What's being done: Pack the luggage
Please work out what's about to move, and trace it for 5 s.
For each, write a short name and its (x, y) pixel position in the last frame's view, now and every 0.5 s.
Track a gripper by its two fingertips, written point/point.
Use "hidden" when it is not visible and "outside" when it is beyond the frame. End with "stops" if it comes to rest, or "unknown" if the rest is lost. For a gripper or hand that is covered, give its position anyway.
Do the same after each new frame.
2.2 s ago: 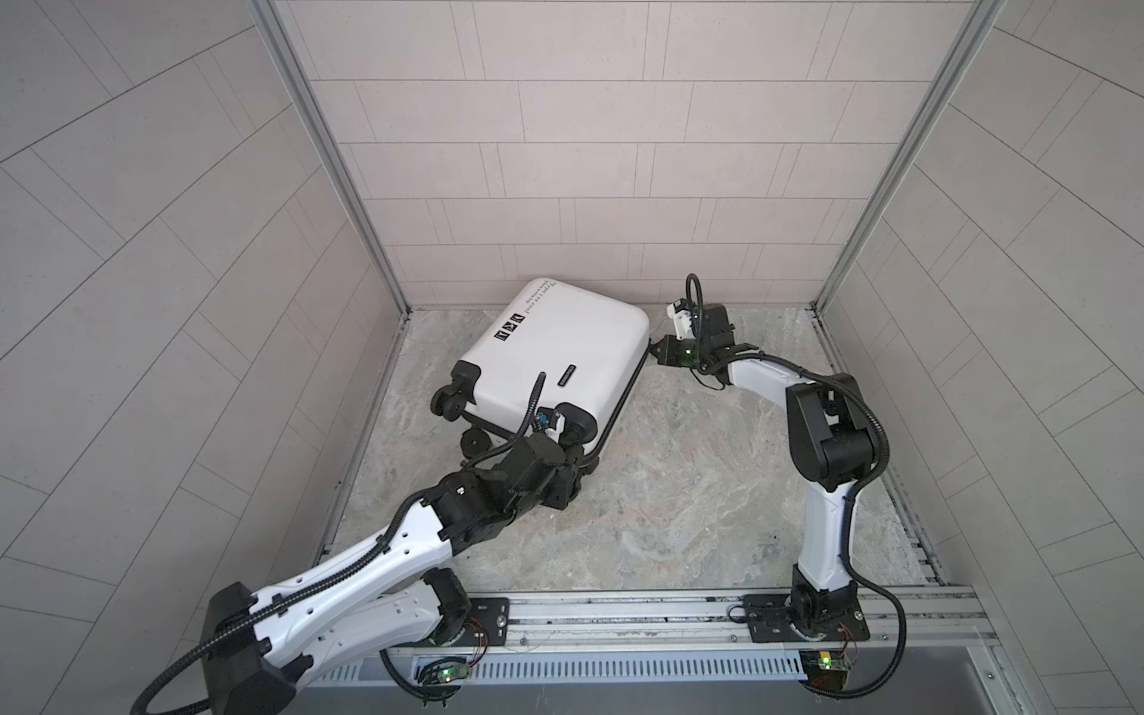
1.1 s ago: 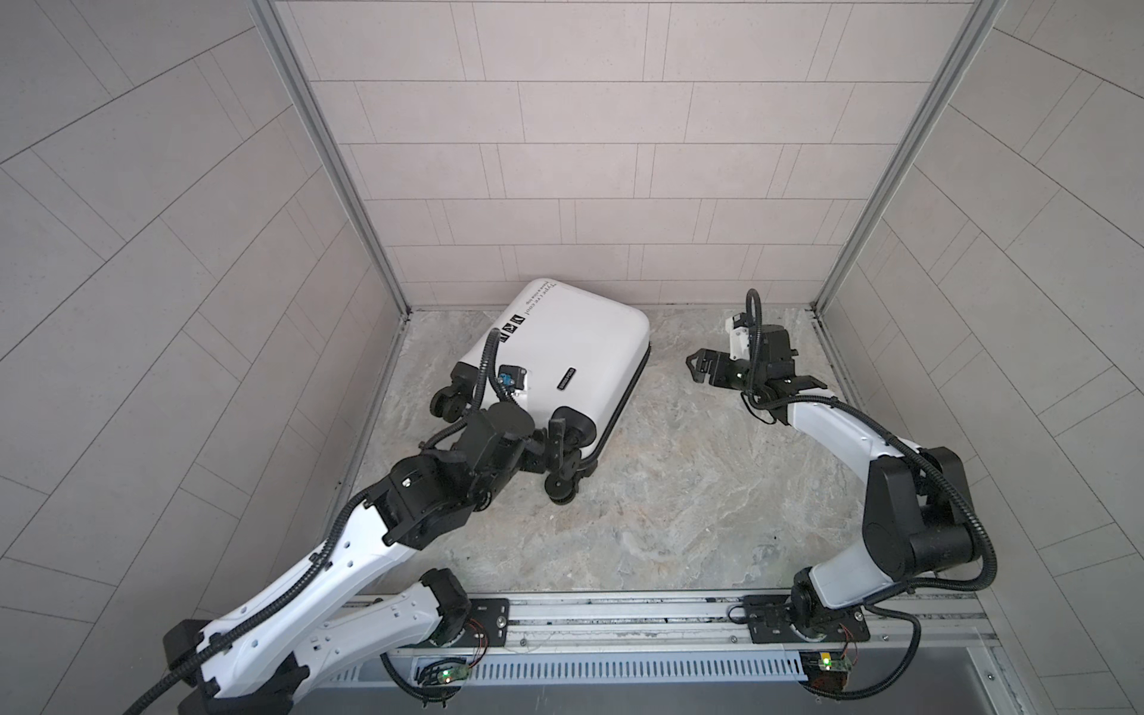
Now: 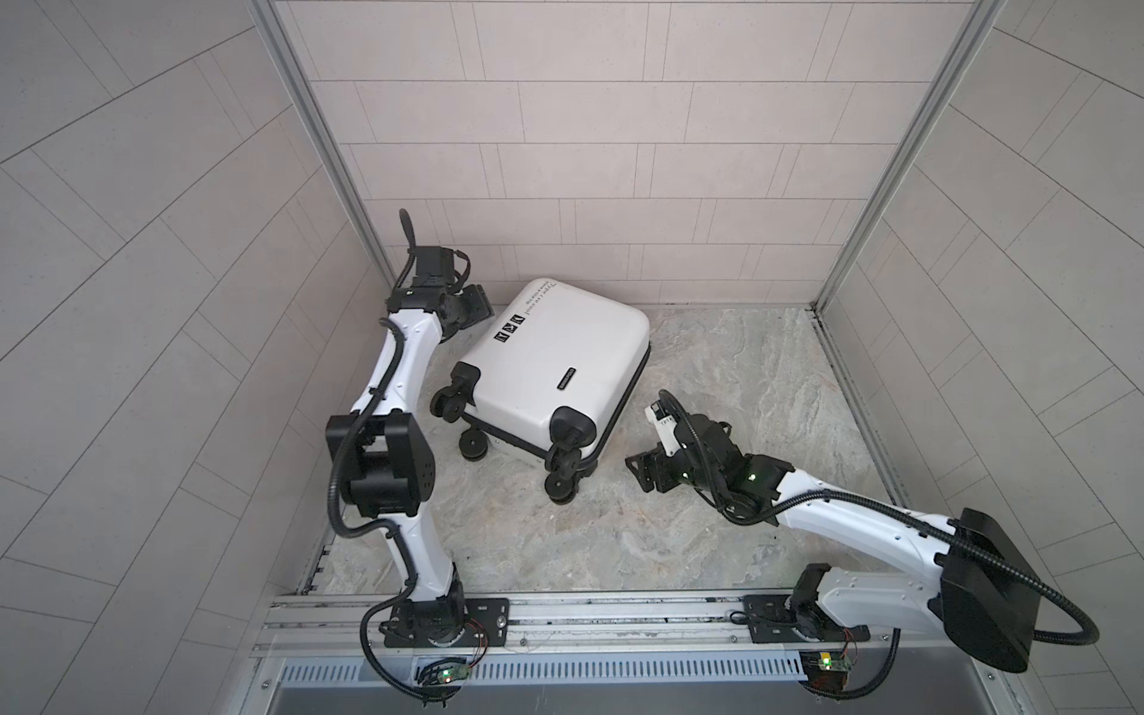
white hard-shell suitcase: (552, 374) (552, 374) (561, 374) (595, 388) (623, 406) (626, 409) (626, 409) (626, 408) (629, 400) (631, 392) (638, 385)
left gripper: (483, 288)/(488, 307) (499, 284)/(504, 304) (538, 275)/(542, 293) (591, 284)/(595, 301) (627, 290)/(630, 307) (623, 336)/(621, 357) (636, 456)/(629, 477) (648, 528)/(643, 544) (610, 485)/(608, 501) (572, 442)/(572, 458) (550, 398)/(551, 413)
right gripper: (626, 461)/(643, 488) (597, 474)/(618, 508) (595, 483)/(618, 520) (647, 465)/(665, 509) (697, 416)/(705, 459) (721, 363)/(725, 394) (713, 330)/(720, 349) (688, 311)/(699, 325) (678, 310)/(689, 323) (667, 310)/(680, 321) (665, 312)/(677, 325)

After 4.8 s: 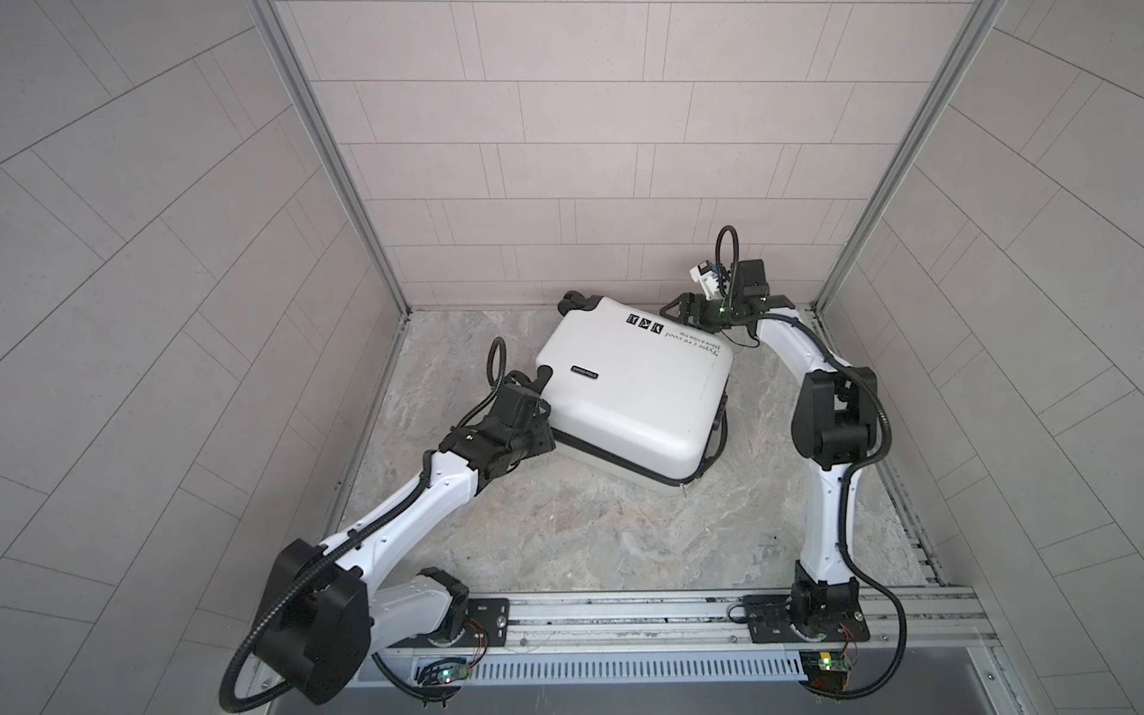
white hard-shell suitcase: (633, 388) (645, 381) (633, 379) (634, 379) (635, 379) (635, 379) (635, 379) (635, 379) (635, 379) (636, 366) (637, 349)
left gripper: (549, 416)/(551, 433) (551, 370)/(551, 384) (549, 334)/(549, 350) (545, 331)/(546, 349) (538, 356)/(544, 372) (542, 420)/(552, 430) (560, 473)/(570, 478) (582, 469)/(590, 474) (591, 453)/(599, 459) (598, 427)/(605, 433) (600, 399)/(607, 407)
right gripper: (661, 309)/(674, 320) (670, 316)/(681, 332) (670, 334)/(679, 352) (688, 348)/(697, 366) (717, 376)/(724, 398) (732, 422)/(740, 449) (712, 456)/(728, 484) (698, 457)/(711, 481) (692, 451)/(704, 477) (689, 441)/(703, 469) (689, 431)/(702, 459)

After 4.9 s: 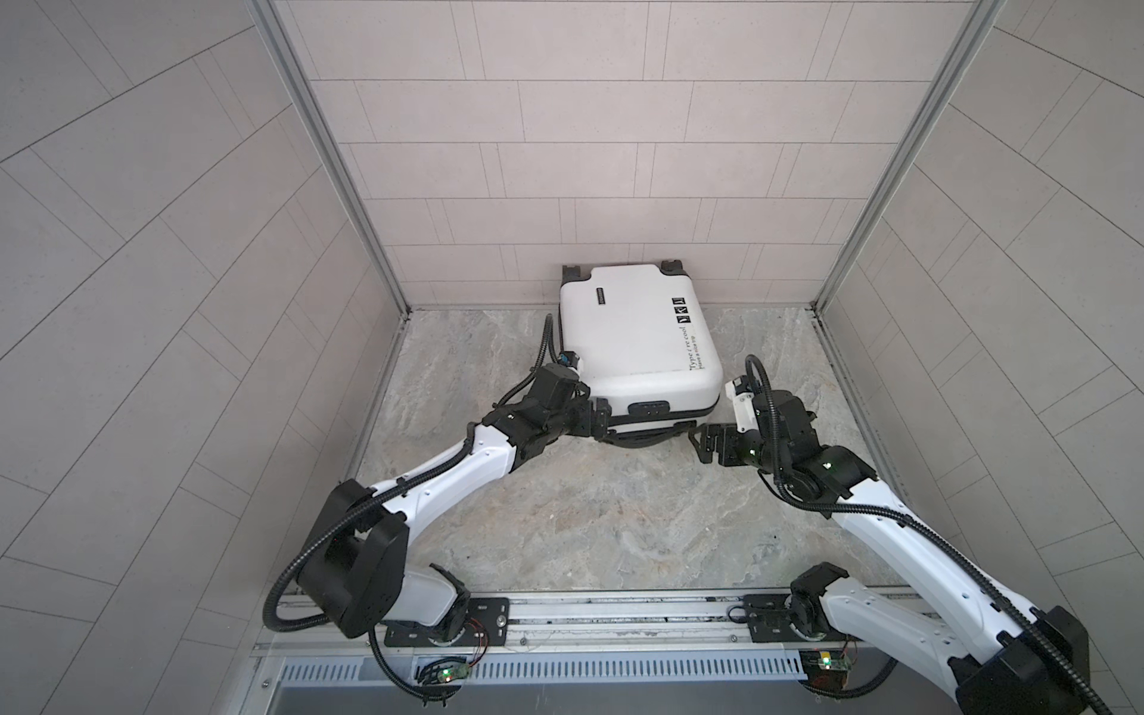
left gripper: (602, 402)/(610, 409) (587, 412)/(595, 417) (571, 437)/(580, 438) (560, 425)/(567, 425) (561, 423)/(568, 424) (563, 421)/(570, 422) (562, 417)/(570, 419) (561, 418)/(570, 419) (561, 418)/(570, 420) (562, 420)/(571, 422) (568, 424)/(576, 428)
right gripper: (688, 433)/(703, 461) (690, 427)/(701, 454) (690, 425)/(701, 452) (688, 422)/(700, 450) (686, 421)/(698, 449) (683, 420)/(696, 447) (682, 421)/(694, 448) (681, 421)/(693, 447) (687, 397)/(698, 419) (689, 369)/(699, 388) (683, 361)/(693, 381)

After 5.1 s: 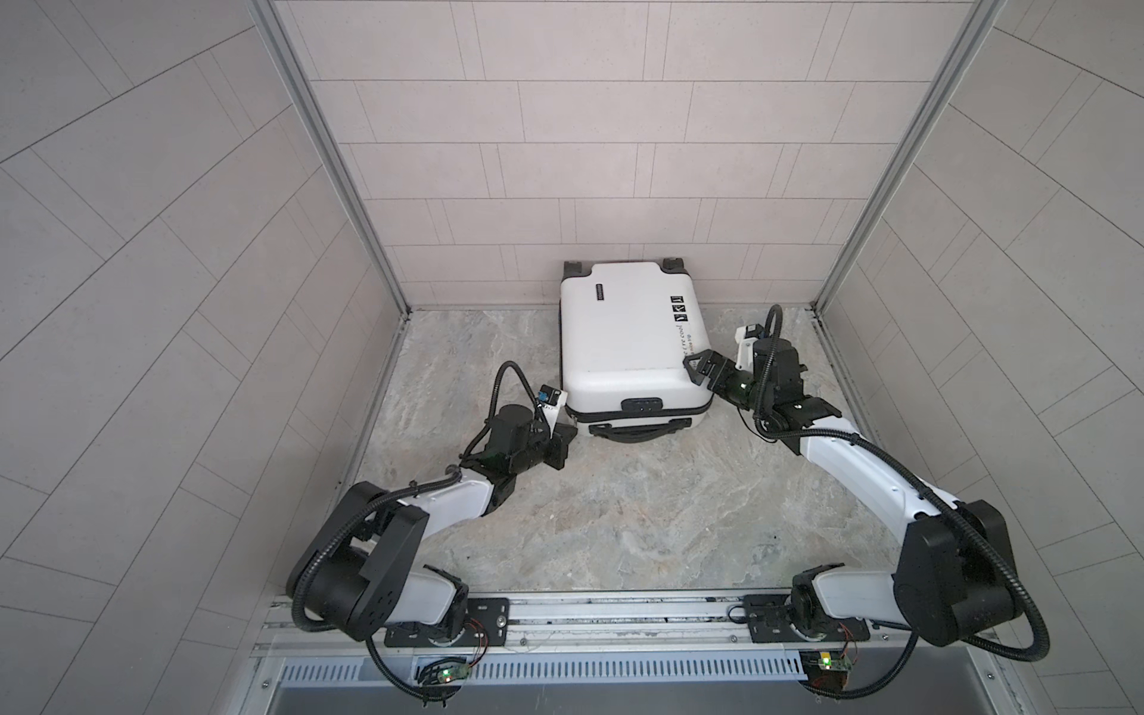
left gripper: (570, 425)/(577, 429) (579, 430)/(586, 433) (587, 434)/(594, 437) (588, 433)/(595, 438) (588, 433)/(597, 438) (601, 439)/(609, 445) (617, 448)/(625, 453) (633, 456)/(640, 461) (647, 454)/(654, 459) (667, 449)/(674, 454) (681, 445)/(688, 450)

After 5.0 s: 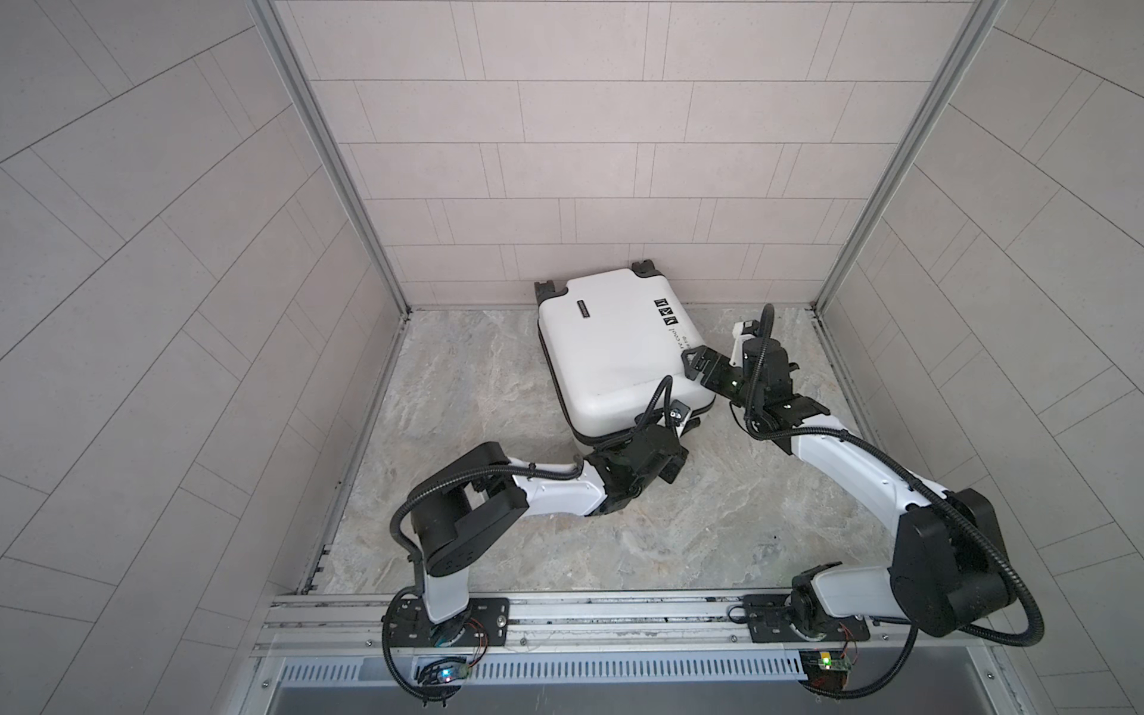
white hard-shell suitcase: (622, 357) (623, 358) (623, 359) (618, 358) (603, 356) stops
left gripper: (681, 445)/(688, 450) (671, 447)/(679, 452) (660, 449)/(669, 453) (632, 443)/(641, 447) (575, 425)/(586, 428) (543, 418)/(555, 420) (546, 426)/(561, 430) (549, 435)/(568, 439) (552, 437)/(572, 442) stops
right gripper: (681, 354)/(688, 375) (681, 357)/(690, 379) (681, 361)/(691, 382) (671, 366)/(682, 388) (647, 374)/(659, 398) (638, 386)/(650, 411) (652, 402)/(663, 427) (665, 419)/(676, 444) (672, 425)/(681, 450) (659, 438)/(670, 463) (655, 439)/(662, 468)

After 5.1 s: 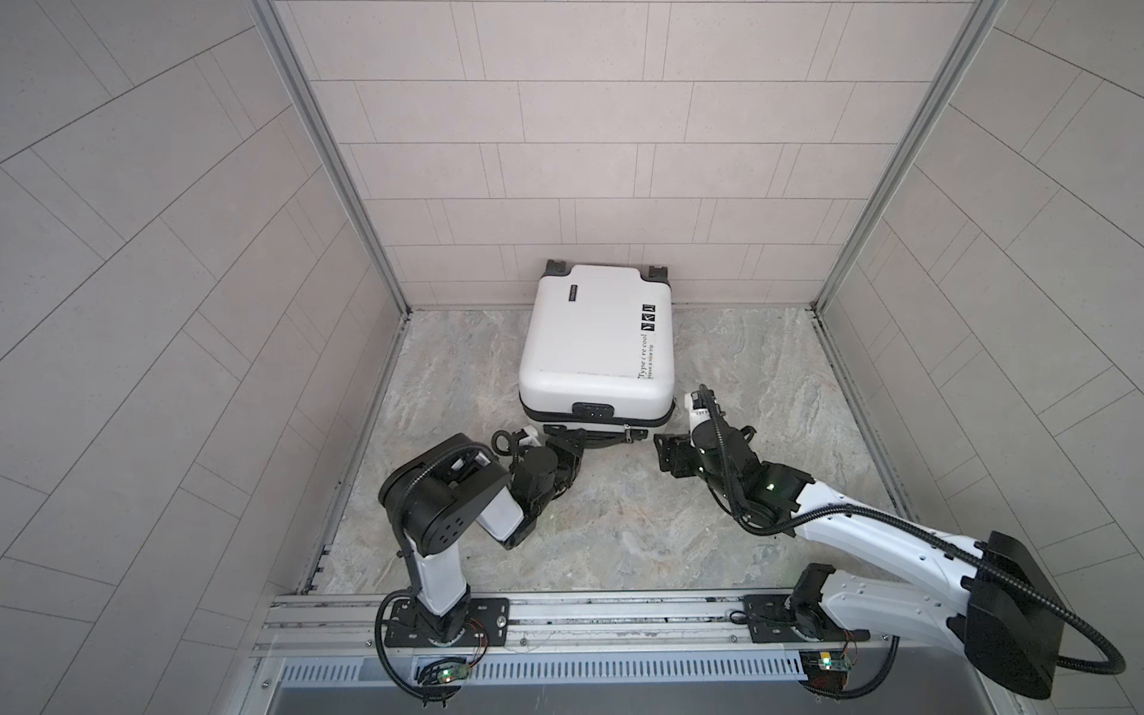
right gripper: (654, 438)/(661, 468) (638, 436)/(647, 467) (626, 429)/(635, 460) (624, 426)/(632, 456) (629, 428)/(638, 457) (635, 431)/(645, 461) (629, 431)/(640, 459) (627, 429)/(636, 458) (629, 424)/(629, 452) (646, 422)/(644, 452) (655, 423)/(657, 455)

